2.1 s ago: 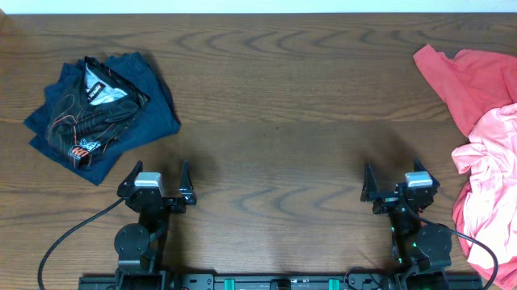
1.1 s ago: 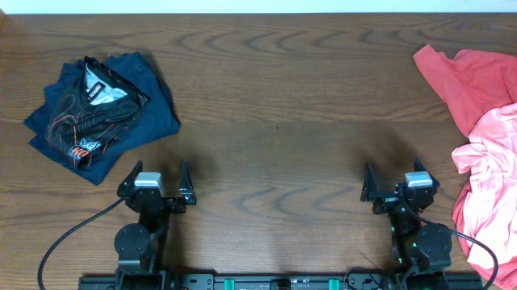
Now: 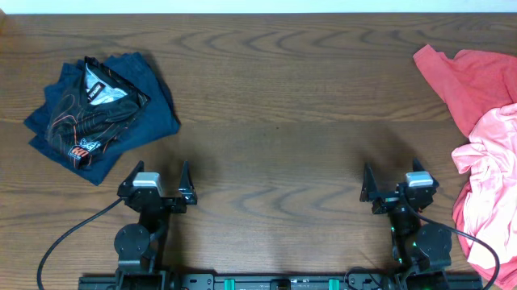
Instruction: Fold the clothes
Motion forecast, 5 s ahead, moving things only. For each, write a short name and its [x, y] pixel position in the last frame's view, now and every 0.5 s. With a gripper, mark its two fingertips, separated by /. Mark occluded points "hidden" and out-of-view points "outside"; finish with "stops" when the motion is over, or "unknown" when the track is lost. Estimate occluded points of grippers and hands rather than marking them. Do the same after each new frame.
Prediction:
light pink shirt: [490, 185] [490, 185] [490, 185] [487, 184] [480, 181] [440, 160] [413, 157] [396, 159] [397, 160] [392, 159] [323, 126]
coral red shirt: [483, 141] [483, 141] [483, 141] [483, 141] [483, 141] [477, 140] [466, 143] [458, 145] [458, 145] [457, 145] [419, 153]
robot's left gripper: [144, 163]/[186, 163] [147, 163]/[188, 161] [151, 157]/[191, 153] [152, 158]/[192, 153] [152, 157]/[192, 153] [152, 154]/[192, 150] [152, 154]/[192, 150] [169, 150]/[205, 141] [232, 151]/[264, 149] [256, 141]/[257, 141] [161, 76]/[191, 64]
robot's right gripper: [367, 165]/[411, 161] [390, 151]/[437, 154] [413, 131]/[449, 138] [452, 162]/[471, 173] [441, 129]/[441, 129] [302, 108]/[302, 108] [240, 140]/[246, 136] [321, 104]/[362, 99] [385, 137]/[427, 147] [385, 144]/[427, 154] [390, 142]/[430, 153]

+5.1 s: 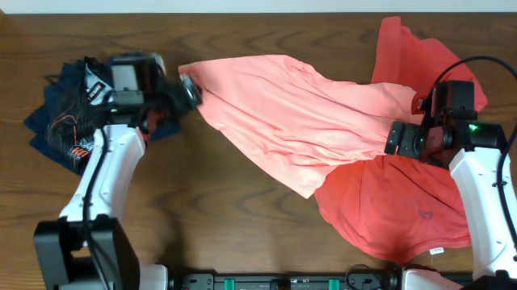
light pink shirt: [301, 115] [301, 115] [301, 115] [297, 114] [290, 112] [288, 112] [291, 114] [291, 115] stops
coral red shirt: [406, 155] [406, 155] [406, 155] [406, 155] [406, 155] [416, 150] [437, 148] [450, 154] [453, 156] [465, 160] [474, 169]
robot's left gripper: [173, 112]/[204, 97] [256, 175]/[288, 170] [305, 198]/[324, 197] [272, 182]/[273, 182] [173, 149]/[174, 149] [171, 152]/[172, 151] [171, 156]/[172, 156] stops
robot's right gripper: [389, 142]/[430, 153] [389, 144]/[432, 154] [389, 145]/[432, 156] [391, 148]/[430, 158] [384, 162]/[402, 167] [402, 143]/[414, 146] [491, 179]/[502, 189] [441, 155]/[454, 166] [395, 162]/[412, 169] [474, 181]/[493, 200] [452, 119]/[476, 130]

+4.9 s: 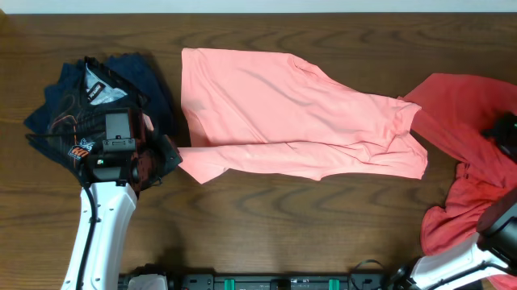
coral red shirt: [474, 169] [476, 172] [479, 178] stops
robot's left gripper: [171, 156]/[171, 156] [171, 156]/[171, 156] [171, 156]/[172, 156] [171, 157]/[172, 156] [169, 157]/[170, 156] [170, 173]/[171, 173] [170, 178]/[171, 178] [170, 197]/[170, 196] [166, 151]/[167, 150] [171, 127]/[177, 124] [184, 151]/[201, 143]
robot's right gripper: [478, 130]/[497, 145] [420, 121]/[445, 126] [493, 138]/[499, 143] [459, 129]/[474, 142] [366, 140]/[383, 147] [304, 174]/[328, 178] [312, 169]/[318, 170] [339, 177]/[339, 177] [329, 123]/[329, 123] [332, 100]/[345, 102] [378, 148]/[414, 157]

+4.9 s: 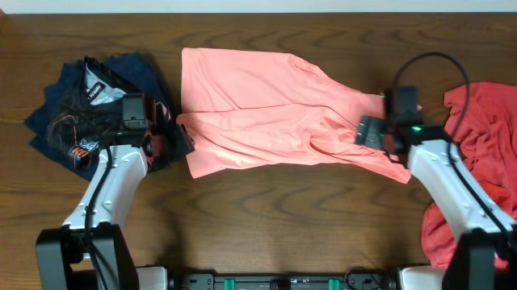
light pink shirt: [286, 114] [286, 114] [286, 114] [286, 114] [286, 114] [286, 114] [288, 114] [289, 113] [289, 113] [291, 119] [300, 146]
robot's left gripper: [177, 150]/[194, 142] [201, 153]/[218, 147] [201, 153]/[218, 147] [201, 152]/[217, 148] [201, 153]/[217, 148] [201, 153]/[217, 148] [201, 153]/[217, 148] [201, 151]/[217, 147] [199, 144]/[215, 140] [206, 164]/[221, 160] [198, 183]/[218, 179]
robot's right gripper: [368, 135]/[405, 144] [387, 164]/[419, 174] [394, 176]/[404, 179] [403, 169]/[403, 169] [388, 172]/[412, 180] [402, 175]/[402, 175] [432, 135]/[432, 135] [424, 121]/[424, 121] [406, 125]/[416, 129] [417, 143]/[424, 146] [425, 174]/[433, 178]

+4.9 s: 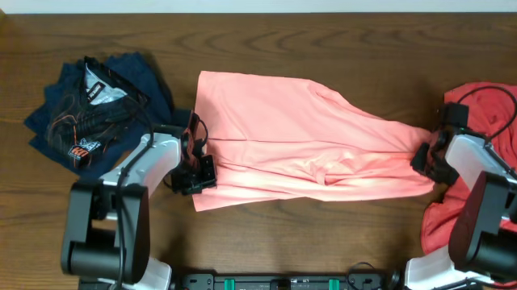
light pink shirt: [300, 146] [300, 146] [300, 146] [300, 146] [300, 147] [300, 148] [302, 152] [304, 157] [307, 165] [308, 171] [308, 172]
robot's left gripper: [202, 190]/[216, 187] [191, 112]/[224, 109] [187, 80]/[214, 77] [215, 80]/[225, 80] [210, 89]/[211, 89] [209, 88]/[210, 88] [209, 91]/[210, 91] [207, 112]/[208, 112] [202, 150]/[202, 150] [200, 166]/[201, 165] [187, 181]/[206, 177]
robot's right gripper: [429, 175]/[434, 177] [400, 140]/[433, 152] [378, 140]/[410, 149] [378, 141]/[408, 151] [355, 127]/[385, 131] [307, 103]/[337, 100] [317, 105]/[317, 105] [333, 100]/[333, 100] [351, 135]/[351, 135] [356, 160]/[356, 160] [353, 171]/[373, 169]

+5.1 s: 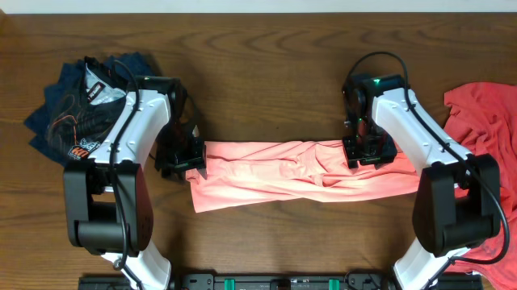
light pink shirt: [308, 172] [308, 172] [309, 170] [309, 170] [305, 168] [300, 168] [288, 168] [276, 168] [266, 169] stops
robot's left gripper: [185, 182]/[205, 178] [188, 166]/[209, 162] [201, 154]/[221, 149] [201, 153]/[221, 148] [201, 155]/[221, 150] [191, 149]/[210, 143] stops
robot's right gripper: [355, 171]/[375, 168] [371, 153]/[394, 156] [403, 152]/[428, 164] [404, 149]/[430, 164] [414, 146]/[414, 146] [406, 133]/[406, 133] [320, 144]/[320, 144] [280, 149]/[280, 149] [259, 163]/[259, 163] [260, 154]/[277, 147] [288, 131]/[310, 128]

